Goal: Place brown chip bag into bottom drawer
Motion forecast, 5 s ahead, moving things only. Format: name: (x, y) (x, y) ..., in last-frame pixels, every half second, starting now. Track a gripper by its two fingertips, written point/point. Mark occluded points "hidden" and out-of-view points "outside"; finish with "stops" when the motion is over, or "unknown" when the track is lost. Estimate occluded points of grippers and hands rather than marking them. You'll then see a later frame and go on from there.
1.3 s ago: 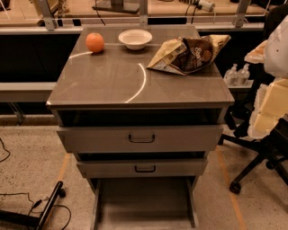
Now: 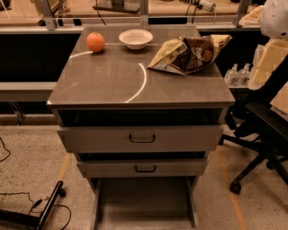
brown chip bag: (188, 55) (188, 55) (188, 55) (188, 55) (187, 55) (185, 57) (184, 57) (182, 60) (175, 65) (166, 74) (161, 88)
robot gripper: (240, 22)/(252, 87) (227, 19)/(235, 79) (215, 21)/(224, 73) (211, 21)/(218, 72) (206, 30)/(210, 68) (202, 42)/(204, 62) (200, 47)/(202, 56) (198, 42)/(200, 51) (192, 40)/(194, 50) (185, 44)/(187, 55) (180, 58)/(182, 69)

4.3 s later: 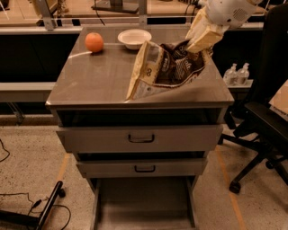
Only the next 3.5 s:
brown chip bag: (167, 69) (163, 83) (158, 98) (155, 108) (154, 112) (152, 115) (159, 148) (170, 194)
robot gripper: (187, 39)/(189, 50) (182, 53)/(184, 64) (176, 67)/(178, 78) (172, 78)/(174, 89) (170, 83)/(171, 94) (168, 88)/(168, 99) (168, 80)/(168, 110) (171, 65)/(171, 125)

